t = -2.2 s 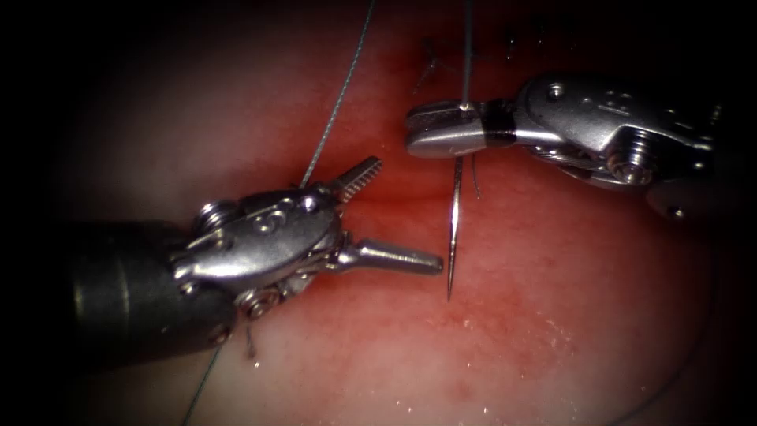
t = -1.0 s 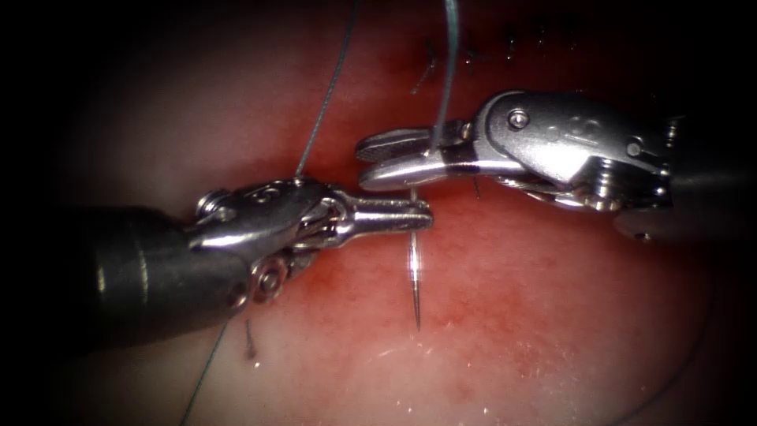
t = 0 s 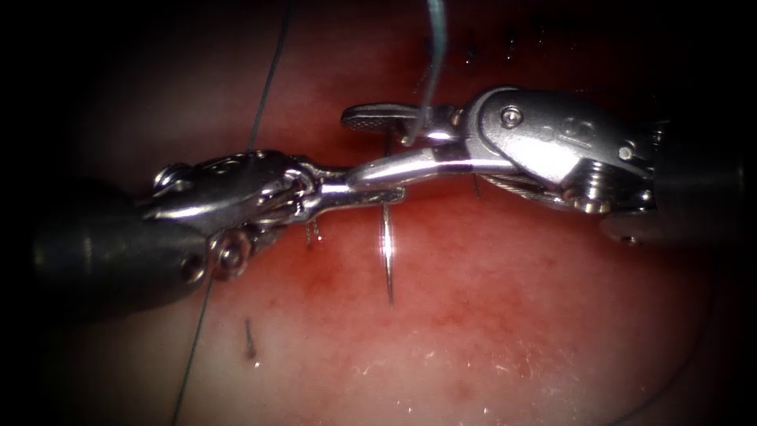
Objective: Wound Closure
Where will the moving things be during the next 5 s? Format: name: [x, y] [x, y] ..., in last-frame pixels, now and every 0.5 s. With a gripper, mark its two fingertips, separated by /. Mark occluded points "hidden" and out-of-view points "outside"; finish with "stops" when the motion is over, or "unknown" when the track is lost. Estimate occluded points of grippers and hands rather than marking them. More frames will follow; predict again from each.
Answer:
curved metal suture needle: [388, 213] [397, 200] [407, 188] [411, 171] [398, 140] [383, 124] [372, 128] [366, 141] [358, 173] [358, 199] [374, 192]
blue-green suture thread: [260, 130] [263, 131] [265, 132] [271, 134] [289, 144] [295, 148] [295, 152] [296, 159] [296, 172] [296, 183] [302, 192]
left gripper: [402, 186]/[403, 196] [377, 175]/[389, 226] [351, 164]/[374, 256] [338, 163]/[367, 280] [371, 205]/[393, 284] [383, 240]/[399, 301] [378, 249]/[393, 315] [370, 245]/[388, 318] [363, 238]/[383, 317] [371, 230]/[393, 310] [375, 248]/[400, 323]
right gripper: [343, 117]/[349, 179] [356, 105]/[359, 154] [369, 93]/[369, 130] [377, 80]/[375, 106] [366, 63]/[363, 85] [352, 59]/[350, 80] [344, 69]/[341, 90] [339, 83]/[336, 104] [330, 111]/[328, 133] [329, 131]/[325, 154] [348, 129]/[343, 150]

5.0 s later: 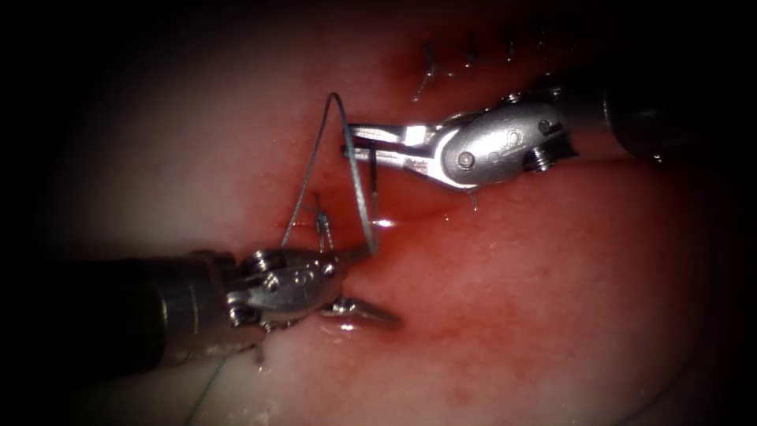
curved metal suture needle: [374, 192] [362, 160] [355, 167] [354, 161] [354, 163] [350, 192] [353, 231] [357, 256] [365, 228] [367, 211] [369, 203]
blue-green suture thread: [302, 192] [277, 178] [253, 160] [247, 151] [246, 151] [242, 160] [246, 166] [255, 170] [283, 165] [285, 161] [290, 160]
left gripper: [375, 248]/[400, 323] [381, 254]/[395, 329] [361, 266]/[376, 338] [360, 269]/[368, 341] [364, 271]/[367, 342] [361, 273]/[367, 346] [353, 273]/[357, 347] [348, 272]/[350, 346] [354, 262]/[357, 335] [365, 238]/[362, 313] [374, 215]/[374, 280]
right gripper: [348, 129]/[343, 150] [334, 109]/[328, 130] [323, 112]/[317, 133] [323, 111]/[318, 129] [322, 115]/[317, 135] [318, 142]/[313, 166] [323, 172]/[323, 204] [340, 179]/[344, 217] [391, 109]/[395, 146] [398, 117]/[403, 154] [398, 121]/[402, 158]

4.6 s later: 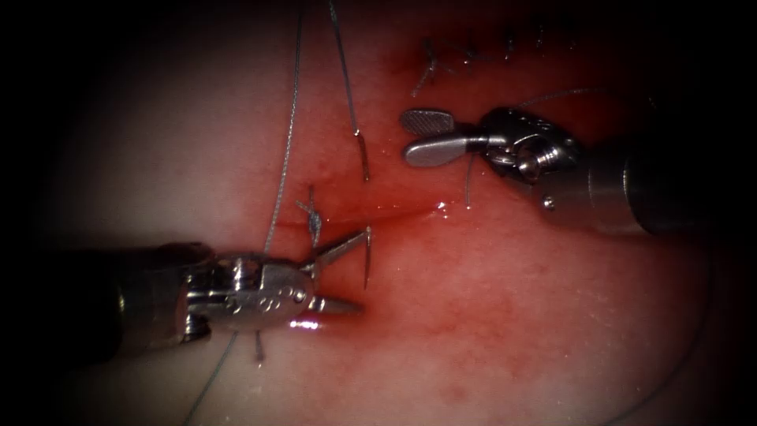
curved metal suture needle: [368, 208] [369, 201] [370, 196] [370, 217] [375, 271] [363, 267] [292, 35] [337, 118] [374, 156] [391, 172] [389, 176]
blue-green suture thread: [285, 160] [291, 160] [287, 160] [299, 161] [300, 164] [290, 184] [282, 189] [292, 183] [290, 188] stops
left gripper: [368, 233]/[363, 309] [375, 211]/[376, 273] [383, 230]/[386, 254] [391, 249]/[393, 266] [396, 292]/[398, 311] [385, 293]/[390, 313] [313, 67]/[321, 91] [363, 181]/[368, 207] [396, 231]/[399, 254] [411, 249]/[413, 271] [414, 251]/[416, 272]
right gripper: [400, 118]/[405, 155] [397, 122]/[401, 159] [396, 123]/[399, 159] [396, 126]/[399, 164] [396, 133]/[399, 171] [396, 141]/[398, 187] [414, 136]/[412, 174] [423, 134]/[427, 161] [407, 143]/[415, 159] [386, 152]/[396, 163] [365, 159]/[368, 169]

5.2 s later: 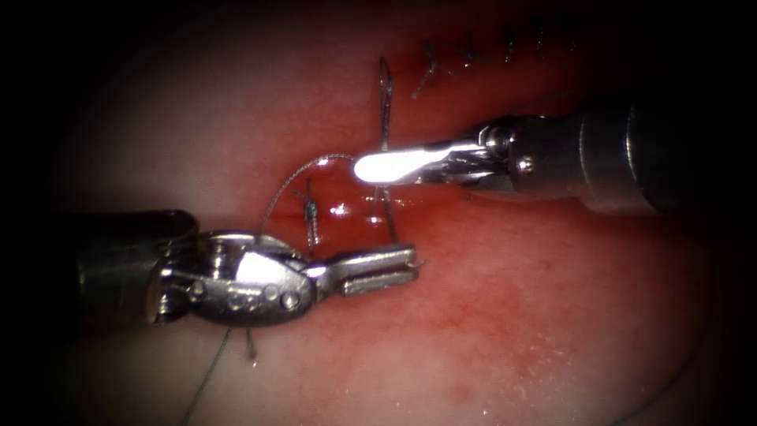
curved metal suture needle: [387, 178] [398, 190] [405, 201] [406, 211] [396, 190] [387, 169] [380, 155] [378, 151] [376, 147] stops
blue-green suture thread: [290, 189] [293, 184] [296, 180] [302, 178] [302, 182] [302, 187] [298, 191] [291, 195] [283, 199] stops
left gripper: [415, 252]/[418, 273] [385, 258]/[387, 275] [368, 243]/[369, 254] [348, 218]/[347, 227] [354, 219]/[352, 230] [360, 220]/[358, 234] [364, 227]/[363, 249] [367, 241]/[368, 281] [370, 254]/[374, 314] [372, 267]/[377, 335] [374, 279]/[378, 338]
right gripper: [357, 162]/[355, 170] [367, 149]/[366, 162] [374, 140]/[375, 159] [371, 141]/[373, 162] [370, 120]/[369, 141] [370, 99]/[365, 120] [366, 93]/[360, 114] [357, 108]/[352, 130] [349, 124]/[343, 146] [346, 128]/[340, 149] [345, 120]/[341, 142]

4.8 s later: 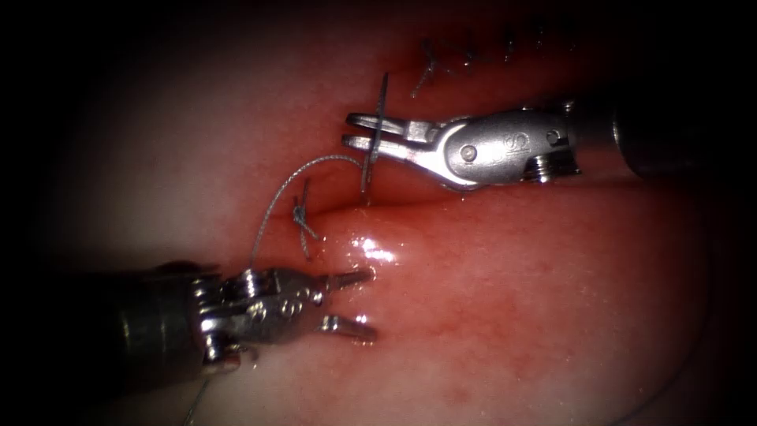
curved metal suture needle: [376, 142] [371, 142] [365, 142] [354, 156] [354, 163] [357, 178] [360, 201] [353, 230] [357, 249] [376, 217] [369, 188]
blue-green suture thread: [278, 199] [279, 201] [278, 201] [279, 199] [279, 196] [279, 196] [277, 201] [278, 203] [280, 202] [288, 187] [286, 187]
left gripper: [374, 275]/[376, 336] [375, 285]/[380, 342] [360, 289]/[367, 344] [360, 291]/[365, 344] [360, 293]/[365, 347] [360, 297]/[367, 350] [356, 306]/[362, 359] [344, 309]/[350, 361] [335, 305]/[343, 359] [343, 277]/[349, 346] [378, 231]/[383, 300]
right gripper: [348, 118]/[343, 140] [341, 123]/[338, 146] [335, 111]/[332, 134] [322, 102]/[317, 120] [321, 104]/[317, 121] [324, 118]/[322, 131] [328, 147]/[325, 161] [319, 191]/[316, 205] [328, 217]/[325, 239] [374, 193]/[376, 232] [424, 174]/[428, 211]

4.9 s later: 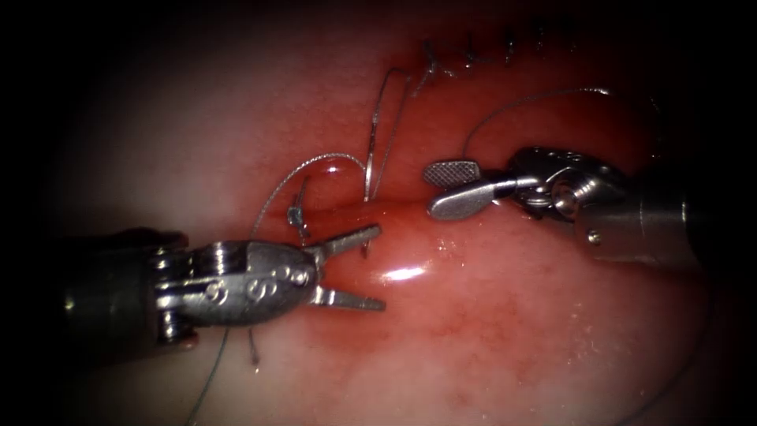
curved metal suture needle: [369, 187] [368, 193] [353, 236] [345, 341] [323, 395] [327, 391] [306, 380] [249, 372] [192, 350] [148, 311] [106, 266]
blue-green suture thread: [286, 187] [286, 189] [289, 196] [280, 206] [273, 217] [268, 228] [267, 235] [277, 259] [277, 275] [269, 262] [263, 241]
left gripper: [378, 230]/[384, 306] [378, 239]/[379, 274] [372, 272]/[370, 293] [354, 370]/[348, 392] [287, 419]/[282, 423] outside outside outside outside outside [83, 353]/[78, 383]
right gripper: [423, 174]/[428, 211] [424, 175]/[429, 212] [419, 180]/[424, 219] [402, 193]/[410, 248] [375, 213]/[389, 284] [345, 226]/[357, 296] [351, 242]/[355, 271] [340, 328]/[340, 340] [280, 400]/[289, 413] [286, 342]/[292, 379] [350, 224]/[341, 303]

